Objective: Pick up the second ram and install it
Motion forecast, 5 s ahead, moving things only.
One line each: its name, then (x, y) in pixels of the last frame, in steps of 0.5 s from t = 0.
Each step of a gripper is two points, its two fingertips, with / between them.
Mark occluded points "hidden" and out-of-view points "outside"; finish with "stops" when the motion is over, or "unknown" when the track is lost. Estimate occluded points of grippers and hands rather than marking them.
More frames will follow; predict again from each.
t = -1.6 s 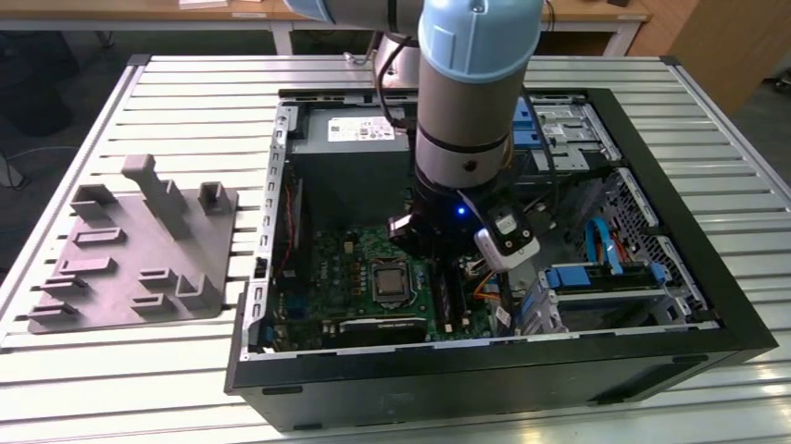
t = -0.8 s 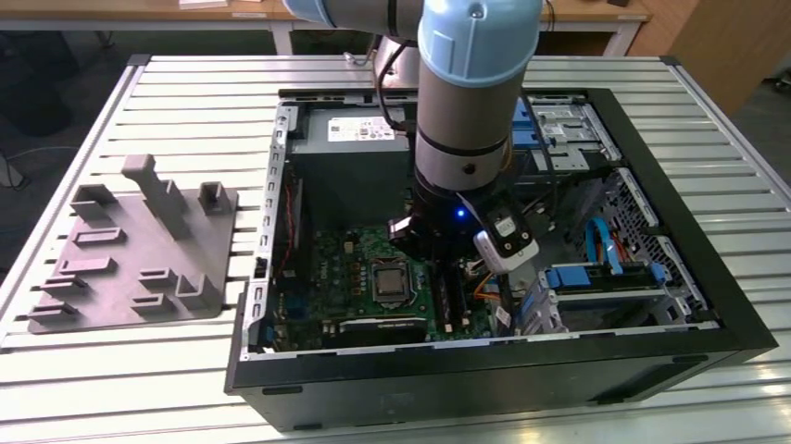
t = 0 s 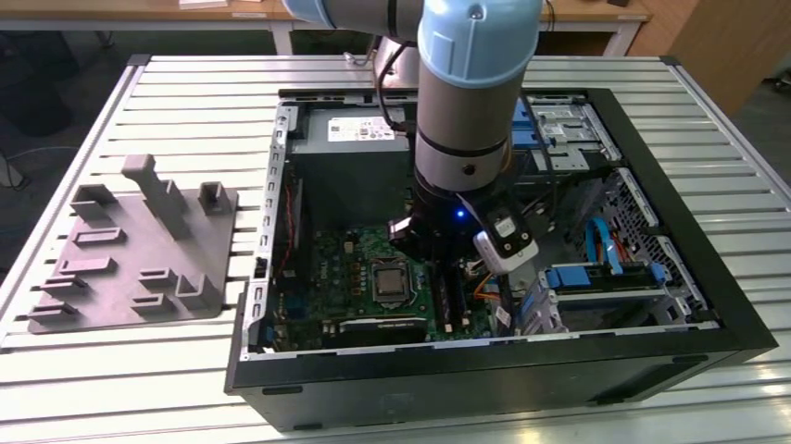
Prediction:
gripper: (449, 274)/(446, 275) (449, 276)/(446, 276) (448, 277)/(446, 277) (449, 277)/(446, 277) (450, 277)/(444, 277) (452, 277)/(443, 277) (453, 272)/(443, 273) (454, 266)/(445, 267) (451, 262)/(448, 262) (448, 255)/(448, 255) (448, 254)/(448, 254)

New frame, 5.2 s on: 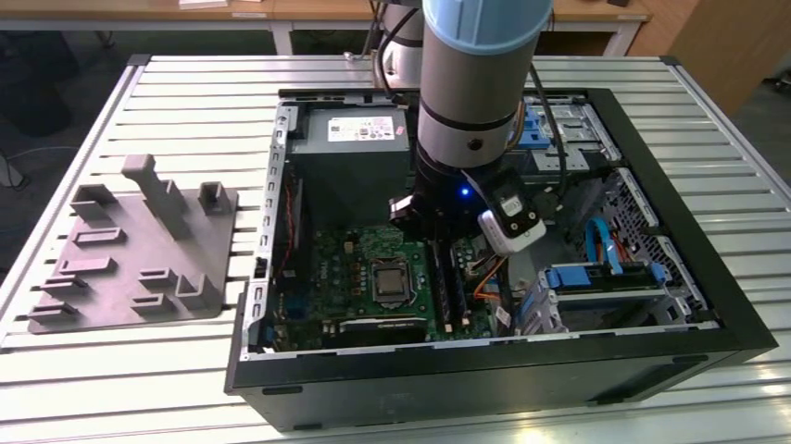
gripper: (448, 254)/(448, 254) (448, 254)/(448, 254) (448, 254)/(448, 254) (447, 248)/(446, 248) (443, 239)/(443, 239) (442, 239)/(442, 239) (442, 240)/(441, 240) (442, 236)/(442, 236) (443, 239)/(443, 239) (445, 252)/(445, 252) (448, 266)/(448, 266)

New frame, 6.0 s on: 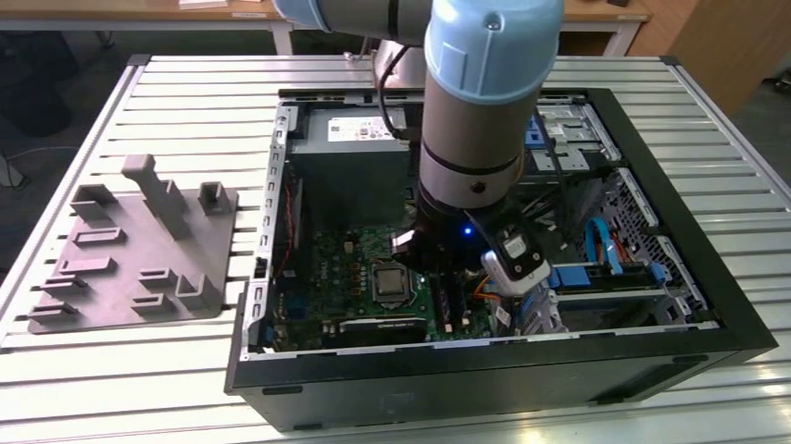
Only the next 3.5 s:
gripper: (451, 287)/(451, 287) (451, 293)/(451, 293) (451, 296)/(451, 296) (452, 293)/(452, 293) (451, 285)/(451, 285) (449, 274)/(449, 274) (449, 266)/(449, 266) (451, 256)/(451, 256)

